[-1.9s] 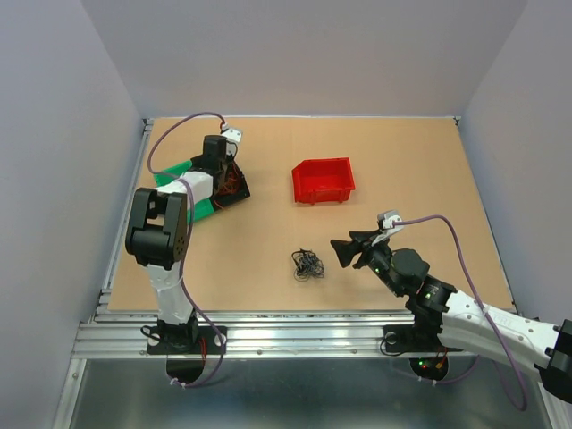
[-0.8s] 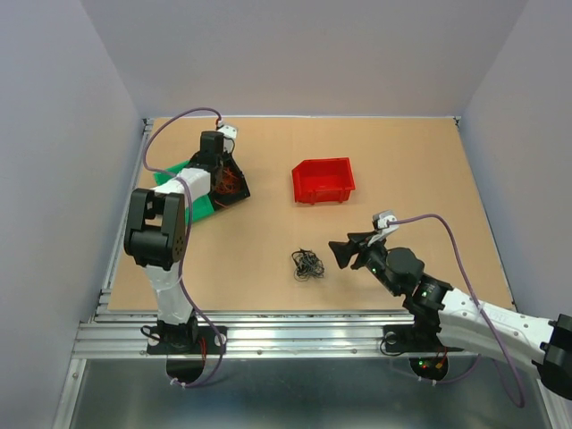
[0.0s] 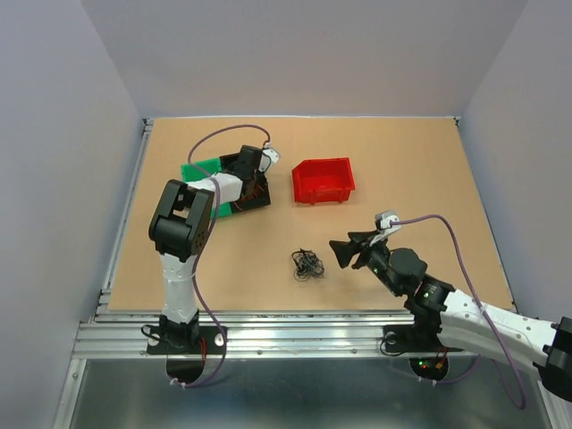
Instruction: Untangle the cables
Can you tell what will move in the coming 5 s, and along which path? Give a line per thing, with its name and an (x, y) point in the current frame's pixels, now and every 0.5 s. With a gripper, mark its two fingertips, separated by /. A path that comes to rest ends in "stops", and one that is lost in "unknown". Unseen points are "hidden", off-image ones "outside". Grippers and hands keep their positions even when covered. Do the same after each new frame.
thick black cable: (306, 264) (306, 264) (306, 264) (306, 264) (306, 264) (306, 264) (306, 264) (306, 264) (305, 264) (304, 263) (316, 254)
thin gray wire: (309, 265) (309, 265) (309, 265) (309, 265) (309, 265) (309, 265) (309, 265) (309, 265) (309, 265) (307, 265) (323, 258)
thin gray wire: (308, 265) (308, 265) (308, 265) (308, 265) (308, 265) (308, 265) (308, 265) (308, 265) (308, 265) (307, 265) (322, 258)
thin gray wire: (310, 266) (310, 266) (310, 266) (310, 266) (310, 266) (310, 266) (310, 266) (310, 266) (310, 266) (308, 266) (324, 259)
robot's left gripper: (241, 181)/(241, 181) (237, 180)/(242, 184) (236, 182)/(246, 190) (230, 167)/(246, 178) (228, 165)/(244, 176) (241, 181)/(246, 185) (250, 196)/(253, 200) (247, 193)/(250, 196) (237, 166)/(252, 176) (260, 163)/(276, 178) (295, 184)/(305, 209)
robot's right gripper: (330, 240)/(347, 233) (329, 240)/(346, 233) (329, 241)/(346, 234) (329, 242)/(346, 235) (328, 243)/(345, 236) (327, 244)/(344, 237) (326, 244)/(343, 237) (327, 243)/(344, 236) (318, 250)/(334, 242) (307, 254)/(307, 254) (323, 243)/(323, 243)

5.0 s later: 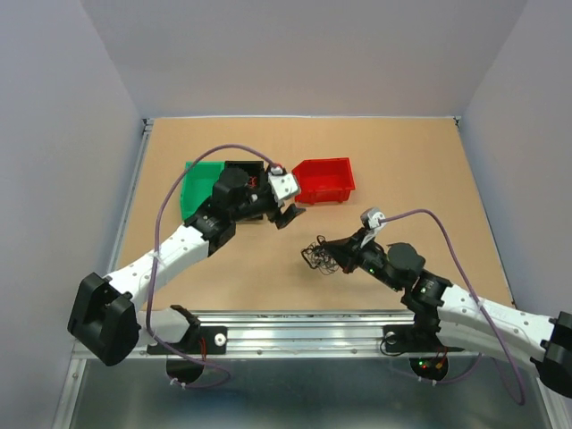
thick black cable: (316, 254) (316, 255) (312, 256) (310, 257) (308, 251) (303, 231) (298, 217) (296, 216) (289, 225) (310, 253) (316, 260)
thin gray wire: (323, 258) (323, 259) (319, 261) (316, 260) (313, 255) (308, 239) (307, 223) (308, 216) (292, 230) (303, 260) (309, 271)
thin gray wire: (322, 258) (322, 259) (318, 261) (316, 260) (312, 255) (307, 238) (304, 220) (301, 213) (289, 227) (302, 260) (308, 271)
thin gray wire: (324, 259) (324, 260) (321, 262) (319, 261) (315, 256) (312, 244) (317, 230) (326, 222) (301, 235) (305, 266) (309, 277)
robot's left gripper: (295, 184)/(305, 209) (308, 213)/(311, 242) (319, 231)/(319, 249) (318, 241)/(318, 241) (316, 234)/(316, 234) (305, 216)/(305, 216) (269, 185)/(269, 185) (262, 186)/(262, 186) (261, 182)/(261, 182) (299, 221)/(299, 221) (308, 238)/(308, 238)
robot's right gripper: (323, 243)/(323, 243) (323, 245)/(323, 245) (317, 248)/(317, 248) (318, 245)/(320, 243) (317, 244)/(328, 236) (313, 255)/(316, 252) (320, 241)/(320, 241) (358, 232)/(358, 232) (332, 254)/(348, 245) (312, 259)/(328, 243) (308, 262)/(321, 244)

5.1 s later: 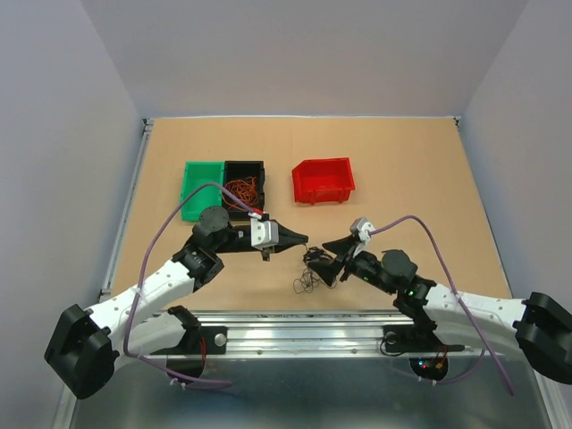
thick black cable: (316, 260) (316, 262) (310, 275) (304, 286) (311, 276) (334, 250) (347, 237) (342, 246) (325, 249) (284, 251) (284, 252)
thin gray wire: (309, 273) (311, 272) (311, 269) (310, 265) (316, 250) (329, 231) (341, 216) (313, 203) (283, 194) (273, 202) (288, 221)
thin gray wire: (308, 273) (309, 272) (309, 269) (309, 266) (314, 251) (327, 233) (339, 218) (308, 202) (277, 189) (268, 195) (284, 217)
thin gray wire: (309, 278) (312, 276) (317, 263) (322, 249) (328, 235) (343, 219) (356, 205) (354, 214) (342, 223) (320, 225) (309, 224)
robot's left gripper: (308, 239)/(308, 239) (307, 234)/(307, 234) (308, 204)/(315, 220) (293, 197)/(306, 231) (306, 226)/(307, 255) (312, 238)/(312, 238) (324, 230)/(324, 230) (288, 197)/(288, 197) (243, 172)/(243, 172) (251, 181)/(251, 181) (275, 204)/(275, 204)
robot's right gripper: (307, 263)/(320, 246) (300, 259)/(300, 258) (315, 251)/(315, 251) (313, 236)/(313, 236) (313, 226)/(313, 226) (323, 207)/(323, 207) (356, 177)/(356, 177) (423, 195)/(423, 195) (412, 222)/(412, 222) (375, 228)/(395, 233) (315, 249)/(332, 236)

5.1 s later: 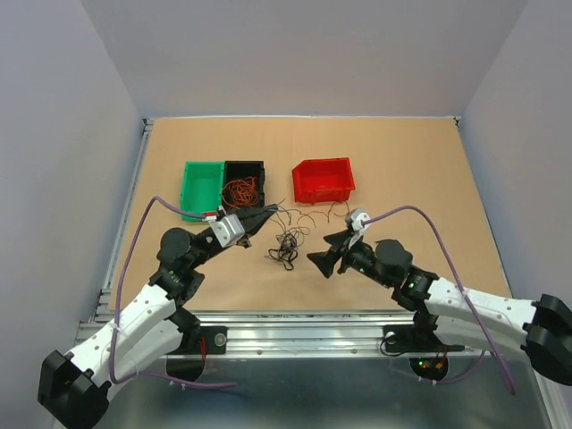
thick black cable: (284, 252) (284, 250) (282, 241) (292, 231) (359, 228) (352, 242) (336, 258) (329, 267) stops
thin gray wire: (290, 224) (284, 210) (258, 168) (223, 136) (134, 139) (118, 137) (204, 167) (303, 222) (294, 234) stops
thin gray wire: (287, 222) (281, 204) (258, 147) (207, 107) (67, 94) (76, 107) (187, 145) (298, 214) (286, 236) (286, 233) (290, 228)
thin gray wire: (307, 224) (299, 226) (285, 223) (295, 213) (326, 214) (337, 237) (330, 242) stops
robot's left gripper: (276, 206)/(276, 206) (278, 194)/(278, 194) (236, 108)/(236, 108) (176, 78)/(176, 78) (49, 85)/(49, 85) (54, 91)/(54, 91) (195, 120)/(195, 120) (286, 198)/(286, 198) (284, 207)/(284, 207) stops
robot's right gripper: (307, 253)/(322, 237) (274, 238)/(285, 219) (276, 241)/(280, 234) (297, 238)/(297, 238) (360, 221)/(360, 221) (366, 228)/(367, 228) (314, 250)/(337, 237) (314, 251)/(332, 232) (298, 258)/(311, 236) (289, 254)/(297, 237) (289, 242)/(293, 236)

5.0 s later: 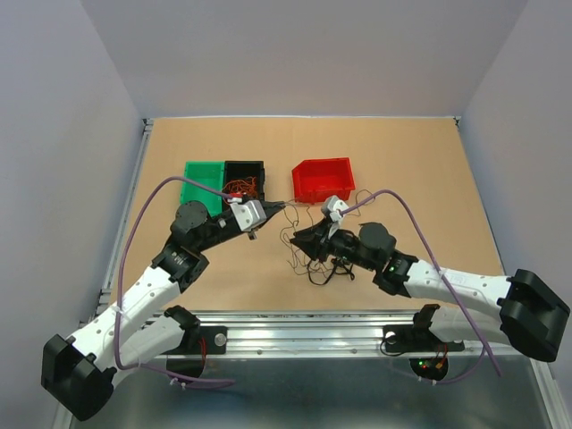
thin gray wire: (297, 231) (298, 226) (296, 178) (294, 133) (296, 95) (330, 113) (340, 139) (325, 162) (313, 176) stops
thin gray wire: (290, 228) (287, 211) (273, 214) (269, 222) stops
robot's left gripper: (285, 204)/(285, 204) (267, 182)/(283, 201) (233, 164)/(260, 176) (235, 162)/(261, 176) (241, 165)/(265, 179) (240, 164)/(265, 178) (239, 164)/(264, 178) (240, 164)/(264, 178) (241, 164)/(265, 179) (242, 165)/(266, 180) (244, 167)/(267, 183)
robot's right gripper: (289, 240)/(291, 236) (296, 222)/(296, 222) (291, 167)/(291, 167) (287, 109)/(287, 109) (295, 80)/(295, 80) (328, 107)/(328, 107) (337, 133)/(337, 133) (319, 169)/(319, 169) (325, 182)/(325, 182) (323, 178)/(323, 178) (331, 186)/(331, 186)

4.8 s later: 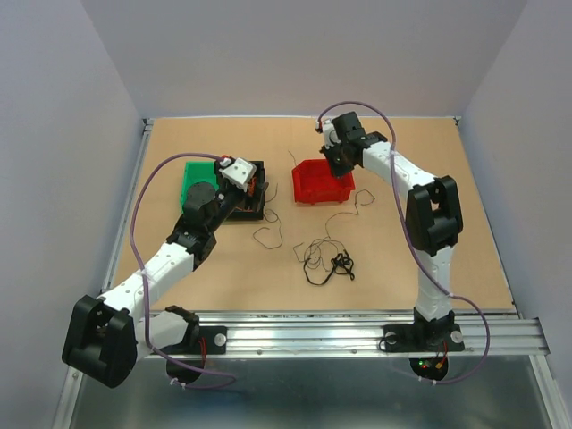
thin gray wire: (269, 222) (269, 222) (269, 222) (269, 222) (269, 222) (269, 222) (269, 221) (272, 219) (276, 193) (310, 164) (313, 170)
robot's left gripper: (244, 167)/(267, 182) (245, 168)/(268, 183) (247, 168)/(269, 184) (247, 168)/(270, 184) (248, 169)/(270, 185) (245, 168)/(268, 183) (234, 161)/(259, 174) stops
robot's right gripper: (331, 176)/(331, 176) (329, 190)/(329, 190) (326, 185)/(329, 184) (327, 168)/(333, 166) (324, 173)/(332, 170) (290, 206)/(308, 196) (276, 217)/(291, 208) (276, 218)/(276, 218) (281, 184)/(281, 184) (304, 158)/(304, 158) (317, 167)/(317, 167)

